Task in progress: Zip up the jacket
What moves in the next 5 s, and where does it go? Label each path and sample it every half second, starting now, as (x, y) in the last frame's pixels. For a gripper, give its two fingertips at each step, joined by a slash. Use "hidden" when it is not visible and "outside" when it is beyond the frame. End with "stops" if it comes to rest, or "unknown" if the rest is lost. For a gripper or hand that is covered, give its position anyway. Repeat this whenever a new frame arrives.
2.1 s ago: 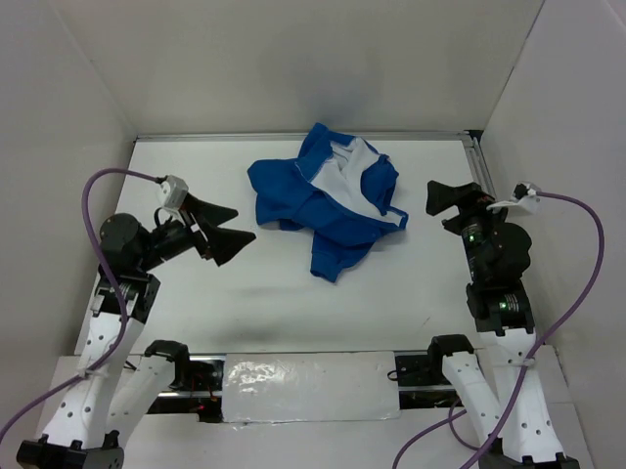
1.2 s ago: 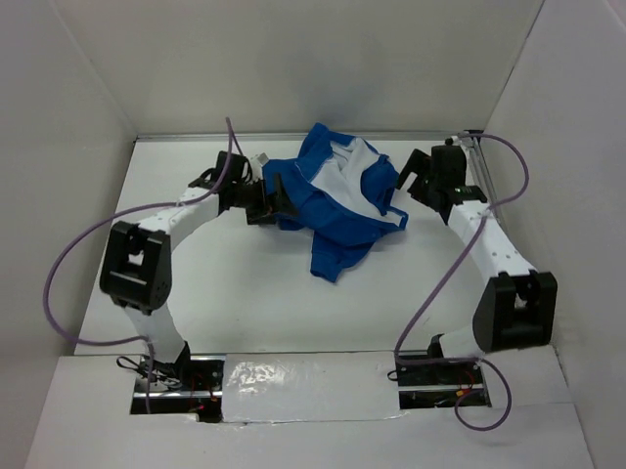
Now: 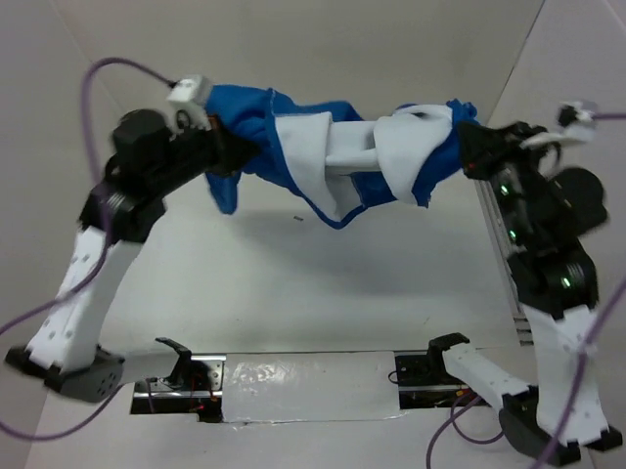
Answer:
blue jacket with white lining: (335, 151) (299, 221) (322, 230) (322, 230) (319, 230) (312, 231) (312, 229) (317, 227) stops
robot's left gripper: (256, 144)/(256, 144) (268, 143)/(268, 143) (263, 198)/(289, 194) (303, 254)/(329, 255) (321, 243)/(321, 243) (261, 217)/(261, 217) (290, 240)/(290, 240) (306, 236)/(333, 243) (279, 264)/(308, 269) (290, 275)/(317, 280) (311, 274)/(314, 274)
robot's right gripper: (460, 118)/(464, 119) (412, 143)/(416, 144) (372, 199)/(402, 208) (353, 237)/(382, 238) (362, 239)/(362, 239) (331, 242)/(331, 242) (335, 257)/(335, 257) (334, 237)/(351, 245) (346, 247)/(369, 253) (356, 257)/(383, 263) (371, 260)/(372, 260)

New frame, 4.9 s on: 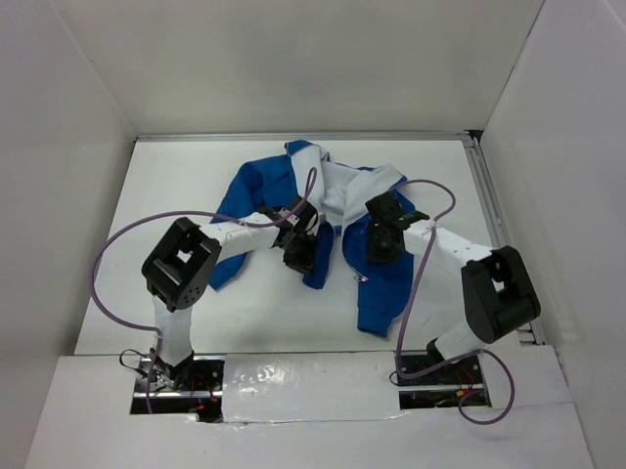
robot's left gripper: (310, 274)/(313, 275) (304, 271)/(306, 272) (290, 267)/(292, 267) (282, 262)/(285, 262) (279, 261)/(281, 261) (283, 265)/(286, 265) (286, 269)/(289, 269) (288, 271)/(290, 271) (305, 252)/(307, 252) (319, 218)/(322, 218) (313, 216)/(316, 216)
robot's right gripper: (368, 261)/(377, 263) (355, 245)/(357, 245) (354, 257)/(358, 257) (343, 266)/(343, 266) (315, 293)/(315, 293) (340, 274)/(363, 277) (344, 279)/(369, 275) (347, 288)/(366, 284) (343, 280)/(343, 280) (345, 217)/(345, 217) (343, 225)/(343, 225)

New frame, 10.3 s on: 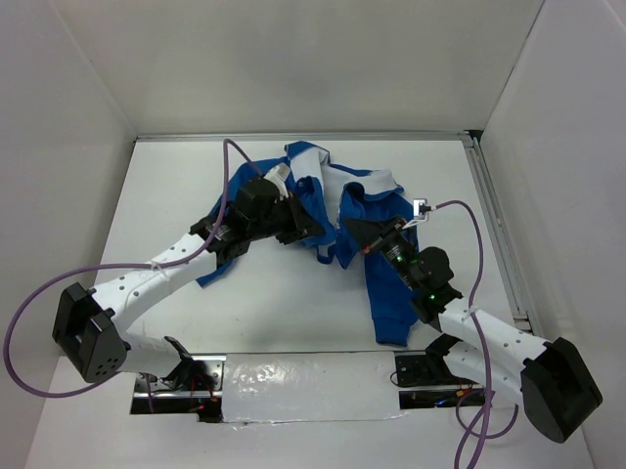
robot's left gripper: (322, 230)/(324, 229) (324, 232)/(326, 231) (306, 271)/(309, 271) (287, 301)/(310, 301) (290, 301)/(320, 305) (298, 301)/(316, 303) (311, 302)/(313, 303) (323, 238)/(325, 239) (316, 207)/(318, 207) stops
robot's right gripper: (344, 217)/(344, 217) (348, 220)/(348, 220) (369, 244)/(369, 244) (367, 258)/(367, 258) (367, 258)/(367, 258) (368, 257)/(368, 257) (371, 255)/(371, 255) (356, 238)/(356, 238) (345, 215)/(345, 215) (339, 212)/(339, 212) (337, 208)/(337, 208)

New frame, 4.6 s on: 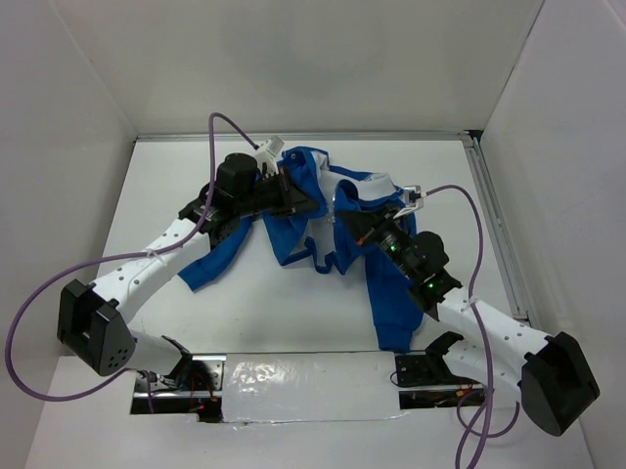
robot's left gripper: (317, 204)/(318, 204) (318, 206)/(319, 206) (317, 204)/(318, 204) (317, 207)/(318, 206) (319, 207)/(320, 207) (319, 211)/(320, 211) (323, 220)/(324, 220) (300, 249)/(301, 248) (294, 272)/(296, 272) (291, 273)/(292, 273) (289, 274)/(290, 273)
robot's right gripper: (339, 210)/(339, 210) (336, 208)/(336, 208) (336, 203)/(336, 203) (336, 202)/(336, 202) (332, 201)/(332, 201) (339, 204)/(339, 204) (344, 206)/(344, 206) (345, 266)/(345, 266) (334, 311)/(351, 308) (325, 304)/(342, 301) (322, 307)/(336, 303)

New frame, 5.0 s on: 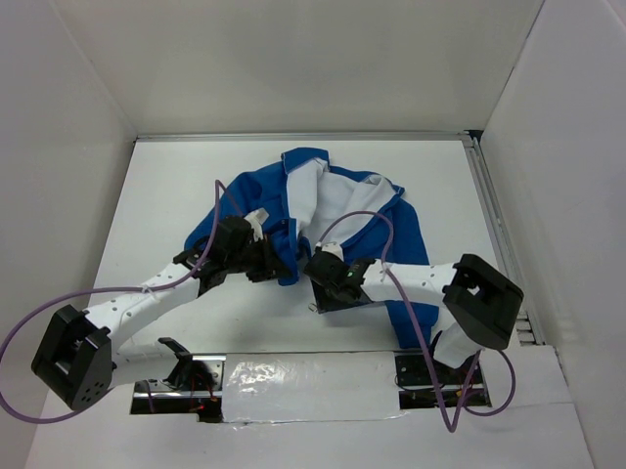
robot's left gripper: (289, 274)/(291, 273) (285, 273)/(286, 273) (290, 241)/(291, 241) (306, 220)/(307, 220) (308, 217)/(309, 217) (309, 216)/(310, 216) (311, 216)/(312, 216) (311, 216)/(312, 216) (312, 218)/(313, 218) (307, 214)/(308, 214) (308, 215)/(309, 215)
robot's right gripper: (322, 308)/(337, 304) (320, 300)/(321, 300) (320, 245)/(320, 245) (332, 222)/(332, 222) (332, 222)/(332, 222) (331, 224)/(331, 224) (330, 224)/(330, 224) (332, 222)/(332, 222) (332, 223)/(332, 223) stops

